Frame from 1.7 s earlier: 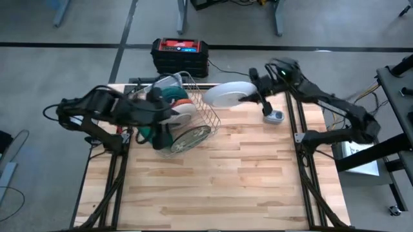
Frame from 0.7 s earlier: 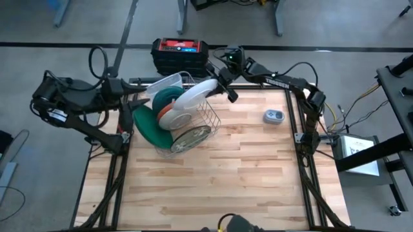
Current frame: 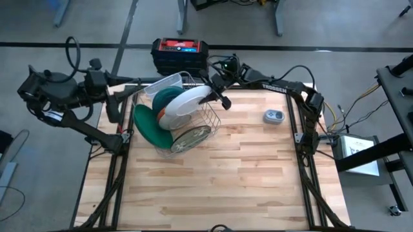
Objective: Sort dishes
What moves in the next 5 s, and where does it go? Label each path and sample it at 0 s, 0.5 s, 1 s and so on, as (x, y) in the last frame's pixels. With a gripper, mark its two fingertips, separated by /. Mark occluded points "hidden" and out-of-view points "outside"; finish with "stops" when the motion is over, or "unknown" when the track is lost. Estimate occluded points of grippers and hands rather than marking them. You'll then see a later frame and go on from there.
white plate: (188, 102) (188, 105) (187, 109) (186, 115) (185, 120) (184, 122) (184, 124) (184, 125) stops
robot's left gripper: (133, 80)/(137, 89) (131, 80)/(135, 89) (132, 81)/(136, 90) (136, 85)/(139, 93) (133, 84)/(137, 92) (133, 84)/(136, 92) (133, 84)/(136, 92) (132, 84)/(136, 93) (132, 84)/(136, 93) (133, 85)/(136, 93) (138, 87)/(141, 96)
robot's right gripper: (199, 102)/(198, 101) (198, 105)/(197, 104) (198, 111)/(197, 110) (195, 115)/(195, 114) (193, 121)/(193, 120) (192, 123)/(192, 123) (192, 124)/(189, 119) (196, 121)/(193, 115) (198, 119)/(194, 110) (204, 113)/(201, 102) (221, 111)/(221, 102)

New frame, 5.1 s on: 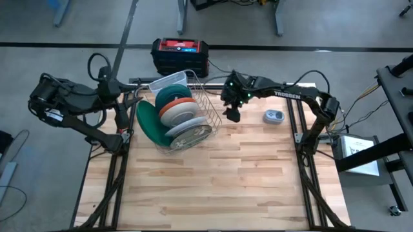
white plate: (187, 127) (185, 127) (175, 133) (169, 137) (166, 140) stops
wire dish rack with dishes: (180, 113) (179, 113) (172, 117) (169, 119) (167, 121) stops
robot's left gripper: (139, 88)/(143, 97) (146, 92)/(149, 100) (147, 93)/(151, 101) (148, 94)/(152, 102) (154, 96)/(158, 105) (158, 105)/(162, 114) (186, 161)/(184, 170) (172, 141)/(172, 150) (141, 99)/(146, 106) (111, 79)/(118, 82) (108, 83)/(116, 86)
robot's right gripper: (223, 114)/(224, 107) (218, 126)/(217, 123) (209, 134)/(209, 133) (202, 143)/(202, 142) (199, 151)/(199, 150) (213, 155)/(212, 154) (218, 150)/(218, 150) (254, 136)/(254, 136) (258, 134)/(258, 134) stops

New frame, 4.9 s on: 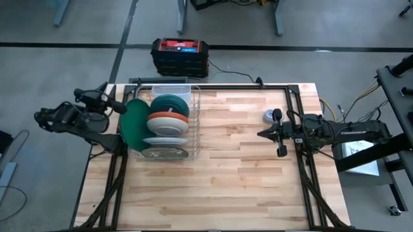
robot's right gripper: (257, 134)/(257, 134) (257, 134)/(257, 134) (257, 134)/(257, 134) (257, 134)/(257, 134) (257, 134)/(257, 134) (257, 134)/(257, 134) (259, 134)/(259, 134) (267, 134)/(267, 134) (269, 148)/(269, 148) (267, 150)/(267, 150) (266, 150)/(266, 150)

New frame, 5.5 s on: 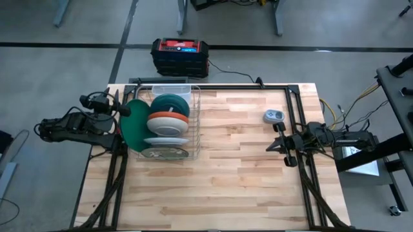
robot's left gripper: (110, 88)/(118, 90) (103, 85)/(111, 87) (91, 80)/(99, 83) (109, 87)/(113, 92) (107, 86)/(111, 91) (113, 90)/(116, 94) stops

